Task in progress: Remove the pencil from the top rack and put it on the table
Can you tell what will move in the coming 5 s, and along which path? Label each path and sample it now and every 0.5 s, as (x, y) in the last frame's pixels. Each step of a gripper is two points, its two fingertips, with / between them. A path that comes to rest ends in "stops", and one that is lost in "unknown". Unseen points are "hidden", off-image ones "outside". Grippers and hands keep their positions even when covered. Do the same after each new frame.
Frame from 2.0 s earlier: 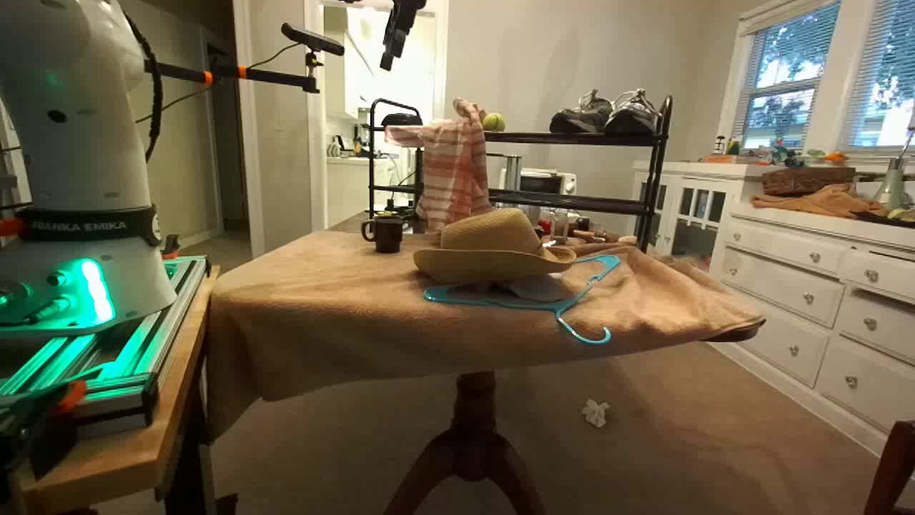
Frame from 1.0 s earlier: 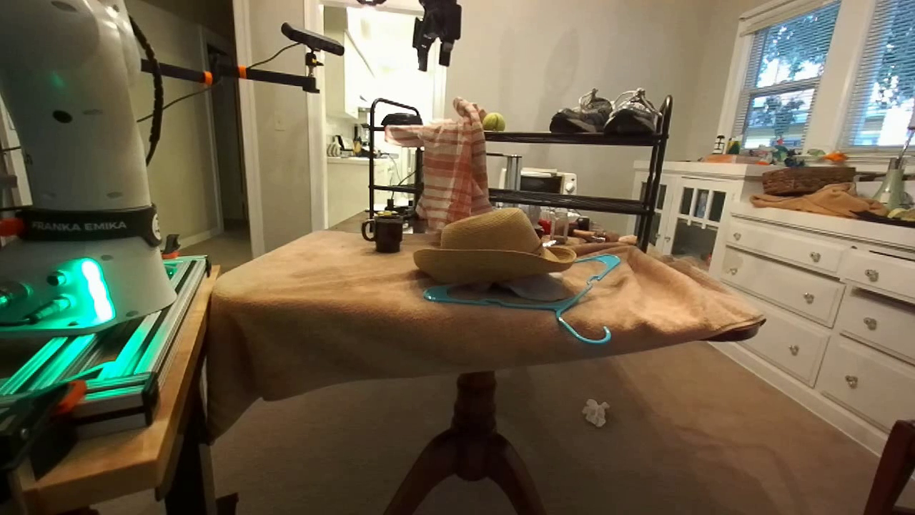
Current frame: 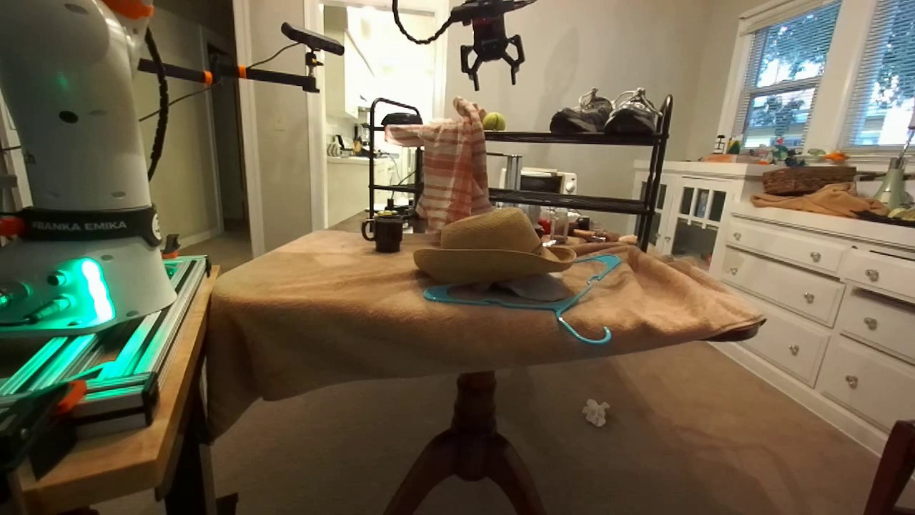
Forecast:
gripper: (513, 86)/(479, 92) (522, 91)/(488, 98) (523, 92)/(489, 99) (526, 107)/(493, 111) (536, 118)/(503, 121) (537, 126)/(505, 127) (544, 130)/(512, 129) stops

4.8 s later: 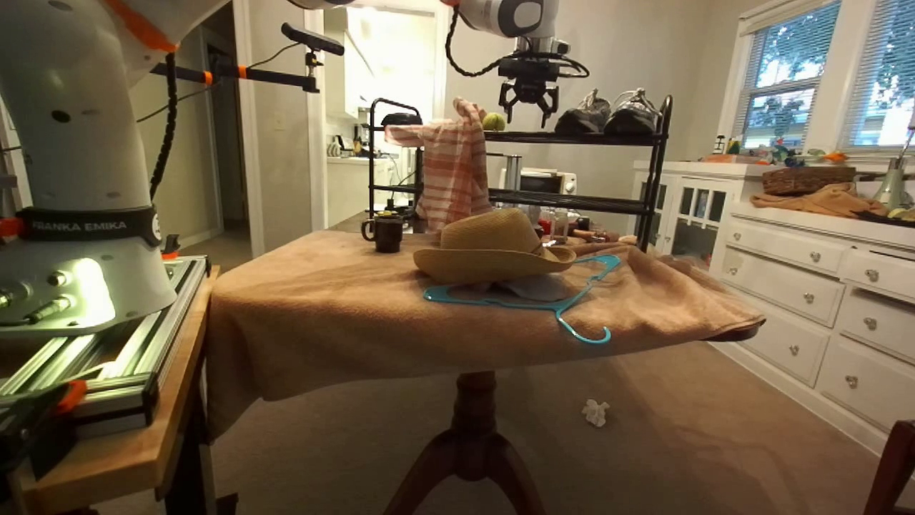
yellow pencil: (539, 132) (539, 132) (539, 132) (539, 132) (539, 132) (541, 130) (552, 104) (549, 62) (531, 56) (492, 85) (451, 117)
gripper: (542, 128)/(511, 124) (550, 133)/(518, 131) (546, 136)/(526, 135) (543, 138)/(532, 137) (540, 138)/(536, 137) (543, 132)/(540, 132) (555, 106)/(551, 107) (551, 54)/(547, 55) (541, 41)/(537, 42) (503, 74)/(498, 74) (446, 121)/(442, 120)

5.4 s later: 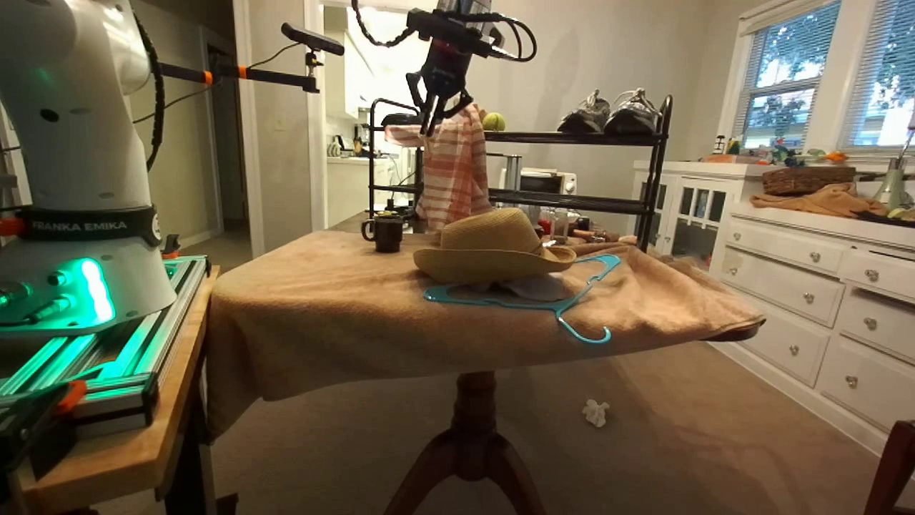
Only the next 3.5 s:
yellow pencil: (425, 139) (422, 144) (401, 182) (378, 213) (369, 236) (366, 250) (365, 259) (366, 267)
gripper: (428, 137)/(424, 136) (425, 140)/(421, 138) (401, 179)/(397, 177) (370, 210)/(367, 208) (358, 232)/(355, 230) (356, 249)/(352, 247) (356, 259)/(352, 257) (376, 252)/(351, 243)

